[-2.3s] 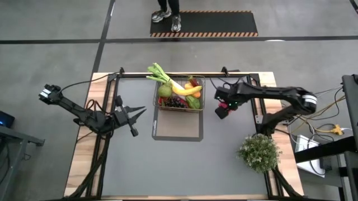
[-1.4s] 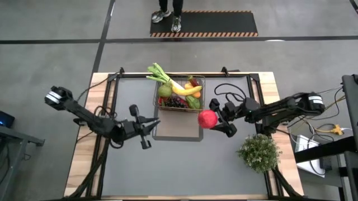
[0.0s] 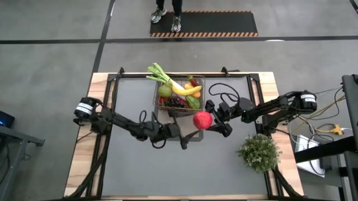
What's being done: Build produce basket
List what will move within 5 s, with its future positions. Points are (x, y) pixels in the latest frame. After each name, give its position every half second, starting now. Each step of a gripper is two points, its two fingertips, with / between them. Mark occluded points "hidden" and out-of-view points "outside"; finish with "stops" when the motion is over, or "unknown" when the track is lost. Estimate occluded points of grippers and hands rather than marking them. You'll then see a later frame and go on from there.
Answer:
red pomegranate: (202, 120) (203, 121) (203, 119) (194, 111) (183, 90) (180, 83) stops
robot's left gripper: (194, 115)/(199, 130) (198, 114)/(201, 130) (198, 114)/(201, 127) (191, 110)/(196, 121) (176, 85)/(183, 94) (175, 80)/(182, 87) (176, 80)/(183, 87) (174, 78)/(181, 85) (175, 77)/(182, 84) (175, 76)/(183, 84) (171, 72)/(180, 83)
robot's right gripper: (205, 128)/(199, 118) (206, 129)/(199, 119) (205, 129)/(197, 117) (201, 122)/(196, 111) (202, 111)/(204, 101) stops

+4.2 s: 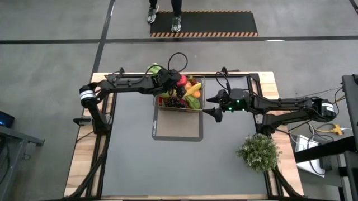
robot's left gripper: (175, 77)/(182, 84) (174, 75)/(183, 85) (168, 76)/(176, 88) (164, 108)/(166, 124) (151, 110)/(152, 122) (145, 111)/(146, 118) (142, 112)/(142, 115) (142, 114)/(142, 117) (143, 115)/(143, 118) stops
robot's right gripper: (203, 110)/(206, 101) (203, 110)/(206, 101) (203, 111)/(206, 101) (202, 119)/(202, 106) (205, 120)/(204, 106) (220, 119)/(220, 104) (231, 115)/(231, 100) (230, 114)/(232, 100) (226, 116)/(228, 102) stops

